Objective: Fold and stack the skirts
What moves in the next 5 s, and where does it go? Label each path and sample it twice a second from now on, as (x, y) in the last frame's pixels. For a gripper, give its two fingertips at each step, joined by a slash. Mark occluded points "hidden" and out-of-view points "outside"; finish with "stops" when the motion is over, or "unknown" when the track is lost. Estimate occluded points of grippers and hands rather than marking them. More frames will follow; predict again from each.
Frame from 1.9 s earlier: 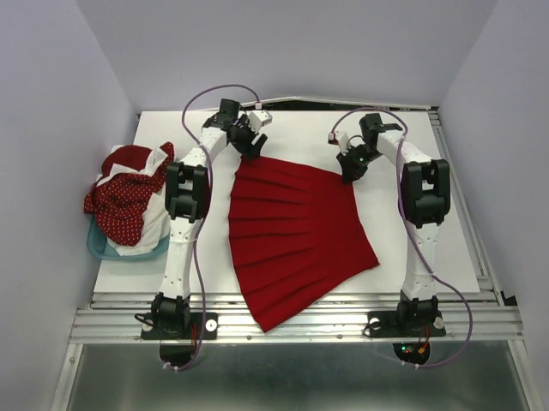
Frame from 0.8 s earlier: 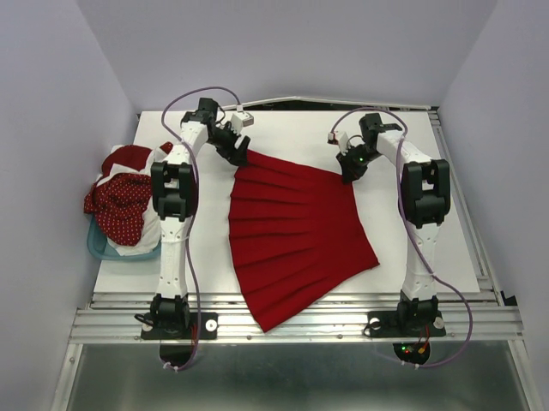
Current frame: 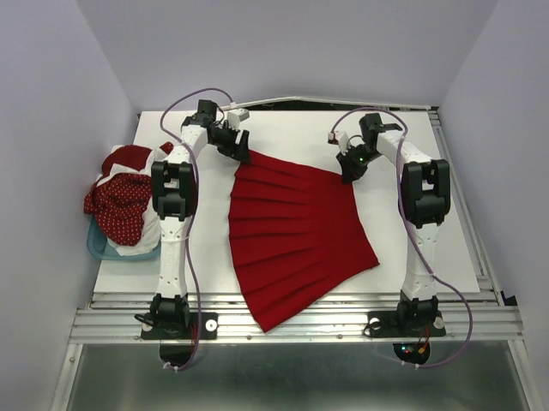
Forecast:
red pleated skirt: (293, 235) (293, 235) (287, 230) (287, 207) (292, 189) (294, 210) (296, 215) (297, 218) (298, 222) (301, 225) (300, 227)
robot's left gripper: (240, 155)/(251, 160) (243, 154)/(252, 157) (250, 148)/(250, 148) (246, 124)/(246, 124) (242, 107)/(242, 107) (244, 174)/(244, 174) (249, 197)/(249, 197) (253, 190)/(253, 190) (266, 242)/(266, 242) (265, 241)/(267, 263) (299, 207)/(304, 221)
robot's right gripper: (344, 182)/(345, 182) (344, 182)/(345, 182) (342, 184)/(342, 184) (343, 157)/(343, 157) (350, 145)/(350, 145) (354, 169)/(354, 169) (357, 186)/(357, 186) (361, 176)/(361, 176) (363, 215)/(363, 215) (368, 228)/(369, 205) (377, 214)/(388, 207)

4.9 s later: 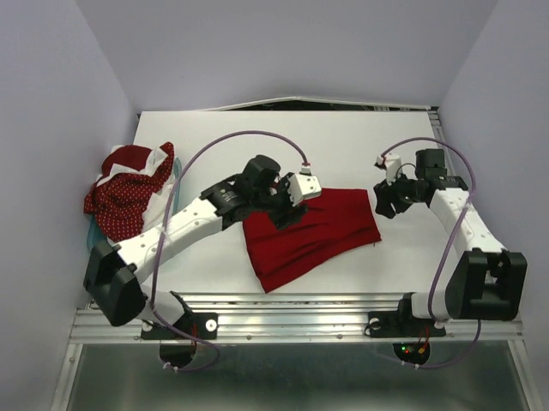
red pleated skirt: (300, 228) (299, 226) (295, 221) (291, 216) (289, 217) (288, 217) (288, 217) (290, 218) (291, 219) (291, 220) (302, 222)
robot's left gripper: (295, 203)/(301, 221) (306, 223)/(311, 230) (281, 208)/(287, 212) (323, 193)/(329, 202) (328, 204)/(335, 214) (336, 209)/(342, 217) (339, 210)/(339, 210) (344, 210)/(344, 210) (349, 215)/(349, 215) (349, 224)/(349, 224) (355, 227)/(355, 227)
robot's right gripper: (376, 211)/(387, 201) (367, 231)/(374, 231) (359, 200)/(365, 202) (359, 209)/(366, 215) (354, 216)/(358, 220) (356, 217)/(358, 218) (356, 216)/(357, 218) (356, 217)/(357, 218) (356, 217)/(357, 218) (356, 217)/(357, 218) (372, 213)/(372, 213)

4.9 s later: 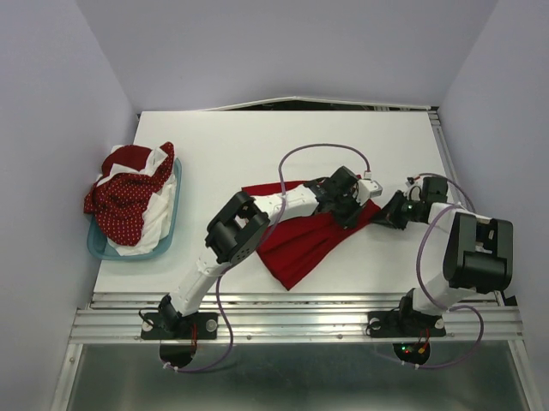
robot's left gripper: (355, 227)/(355, 227) (354, 227)/(354, 227) (357, 226)/(357, 226) (363, 228)/(363, 228) (361, 233)/(361, 233) (360, 234)/(360, 234) (357, 235)/(358, 237) (349, 194)/(354, 200) (353, 202)/(356, 204) (332, 186)/(339, 191) (278, 208)/(285, 214)
robot's right gripper: (371, 218)/(371, 218) (372, 211)/(373, 211) (371, 224)/(371, 225) (370, 224)/(370, 225) (373, 219)/(383, 227) (378, 208)/(381, 210) (367, 214)/(368, 217) (368, 213)/(370, 215) (368, 215)/(370, 217) (365, 218)/(368, 220) (371, 172)/(379, 175)

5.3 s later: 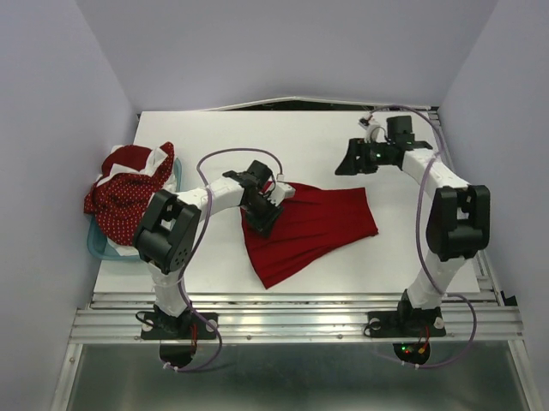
red pleated skirt: (298, 223) (299, 216) (293, 201) (291, 197) (290, 196) (287, 194) (287, 199) (289, 205) (295, 221) (298, 233) (301, 240)
robot's left gripper: (263, 231)/(269, 237) (262, 206)/(267, 211) (270, 165)/(277, 172) (268, 180)/(279, 201) (296, 240)/(303, 263) (304, 248)/(310, 270) (304, 250)/(306, 256) (302, 269)/(302, 269) (310, 287)/(310, 287) (317, 276)/(317, 276) (314, 220)/(314, 220)
robot's right gripper: (337, 172)/(350, 170) (341, 192)/(350, 189) (336, 235)/(343, 236) (330, 232)/(341, 236) (328, 246)/(334, 249) (326, 243)/(327, 243) (326, 244)/(327, 244) (327, 196)/(342, 195) (310, 171)/(324, 165) (294, 201)/(298, 196) (295, 216)/(296, 215)

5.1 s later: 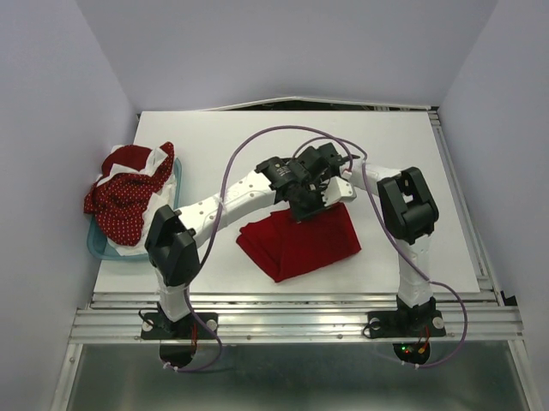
red pleated skirt: (302, 241) (300, 240) (297, 239) (297, 238) (298, 236) (298, 228) (298, 227) (301, 224) (316, 218) (315, 219) (355, 186)
robot's left gripper: (310, 218)/(310, 218) (294, 217)/(294, 217) (293, 212)/(293, 212) (290, 216)/(290, 216) (292, 215)/(292, 215) (295, 203)/(297, 208) (283, 194)/(292, 204) (261, 177)/(273, 186) (222, 156)/(246, 170) (203, 155)/(230, 169) (210, 167)/(235, 180)
robot's right gripper: (296, 217)/(296, 216) (295, 218)/(296, 217) (295, 218)/(295, 217) (296, 217)/(297, 216) (321, 175)/(326, 173) (342, 179)/(347, 175) (307, 226)/(316, 222) (309, 219)/(324, 217) (319, 200)/(343, 193) (305, 225)/(328, 215) (345, 192)/(369, 188)

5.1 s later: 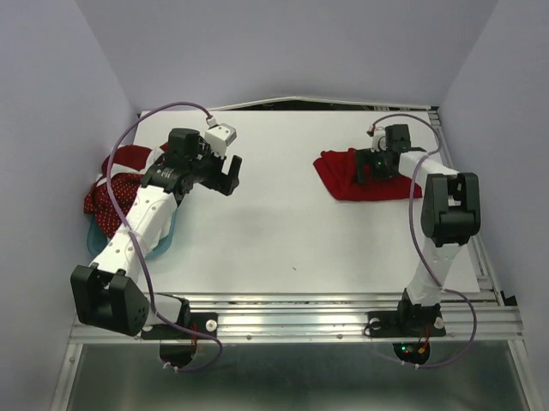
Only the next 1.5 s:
red pleated skirt: (369, 176) (387, 155) (396, 149) (396, 148)
robot's right gripper: (359, 180)/(383, 176) (385, 155)/(408, 150) (383, 139)/(405, 136) (375, 185)/(398, 182)

